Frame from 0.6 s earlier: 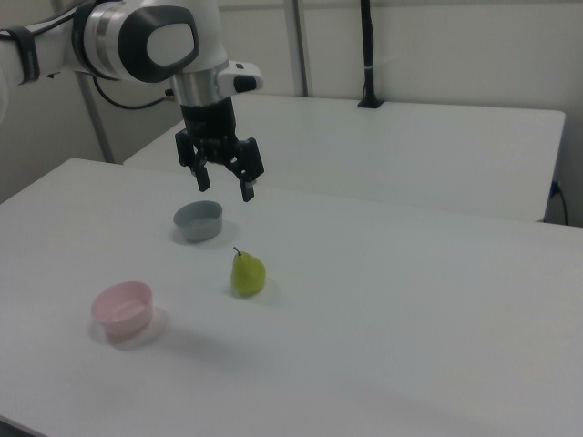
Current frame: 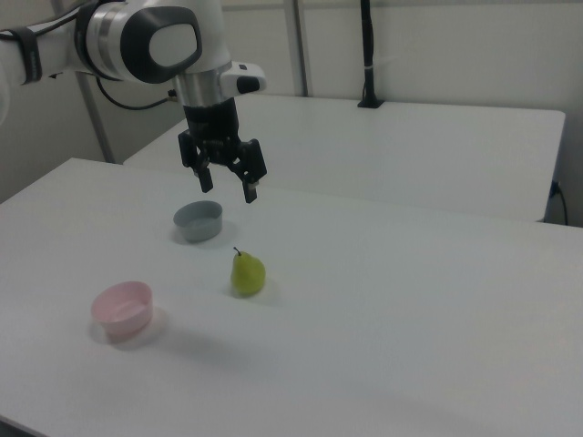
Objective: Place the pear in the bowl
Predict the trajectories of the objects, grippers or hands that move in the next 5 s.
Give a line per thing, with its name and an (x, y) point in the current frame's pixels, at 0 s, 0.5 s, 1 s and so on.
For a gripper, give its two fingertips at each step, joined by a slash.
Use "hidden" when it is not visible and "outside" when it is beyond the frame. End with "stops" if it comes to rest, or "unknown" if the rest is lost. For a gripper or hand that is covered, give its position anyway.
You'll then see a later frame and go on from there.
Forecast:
green pear: (248, 273) (248, 273) (248, 273) (248, 273) (248, 273) (248, 273) (248, 273) (248, 273) (247, 270) (246, 262) (234, 242)
gripper: (251, 200)/(211, 192) (252, 202)/(212, 193) (251, 203)/(213, 193) (252, 209)/(213, 199) (241, 205)/(203, 200) (248, 217)/(211, 213) (255, 247)/(218, 244) (260, 269)/(223, 269) (263, 279)/(231, 280) (262, 279)/(234, 281) (251, 234)/(221, 235)

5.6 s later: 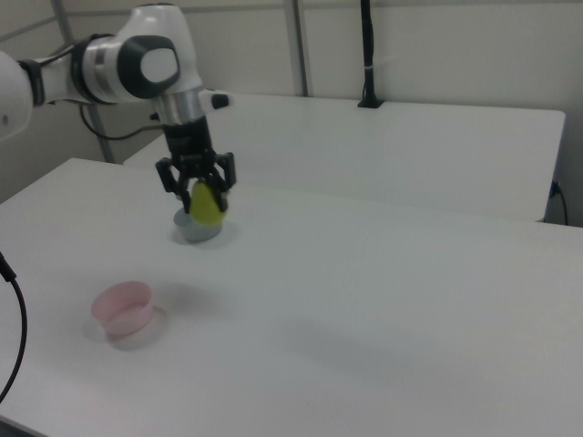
green pear: (207, 203) (164, 199) (129, 201) (124, 233) (120, 265) (117, 288) (118, 294) (120, 299) stops
gripper: (225, 211)/(194, 213) (169, 194)/(136, 198) (143, 210)/(109, 213) (137, 247)/(104, 250) (133, 277)/(100, 281) (136, 297)/(104, 302) (137, 300)/(103, 305) (137, 271)/(95, 275) (134, 219)/(90, 222) (189, 204)/(147, 202) (241, 219)/(200, 211)

